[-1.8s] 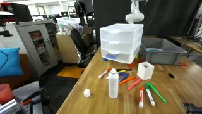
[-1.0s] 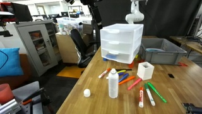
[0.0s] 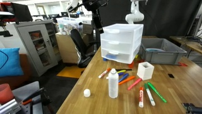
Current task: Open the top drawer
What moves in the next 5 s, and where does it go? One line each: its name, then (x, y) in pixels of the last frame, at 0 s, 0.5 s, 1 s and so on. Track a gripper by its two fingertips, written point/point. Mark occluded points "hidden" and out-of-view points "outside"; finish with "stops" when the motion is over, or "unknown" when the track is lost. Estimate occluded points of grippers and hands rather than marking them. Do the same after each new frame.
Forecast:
gripper: (103, 32)/(101, 24) (101, 33)/(103, 23) (101, 31)/(103, 20) (95, 23)/(96, 12) (96, 27)/(98, 15) (96, 27)/(98, 15) (98, 29)/(101, 17) (103, 40)/(107, 29) (106, 42)/(110, 31) (109, 44)/(112, 32) (110, 43)/(113, 32)

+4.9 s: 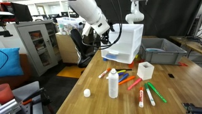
translucent plastic drawer: (122, 34) (122, 34) (122, 34) (123, 34) (123, 34) (122, 34) (120, 35) (119, 36) (117, 36) (116, 37) (115, 37)
gripper: (110, 44)/(113, 33) (111, 42)/(114, 31) (114, 37)/(116, 32) (116, 35)/(117, 32) (116, 35)/(117, 32) (115, 35)/(116, 32) (113, 36)/(113, 33) (110, 36)/(111, 34) (108, 37)/(109, 35) (106, 38)/(107, 35) (104, 39)/(105, 36)

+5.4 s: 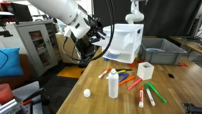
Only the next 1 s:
gripper: (103, 40)/(104, 36) (100, 43)/(103, 32) (84, 36)/(88, 23)

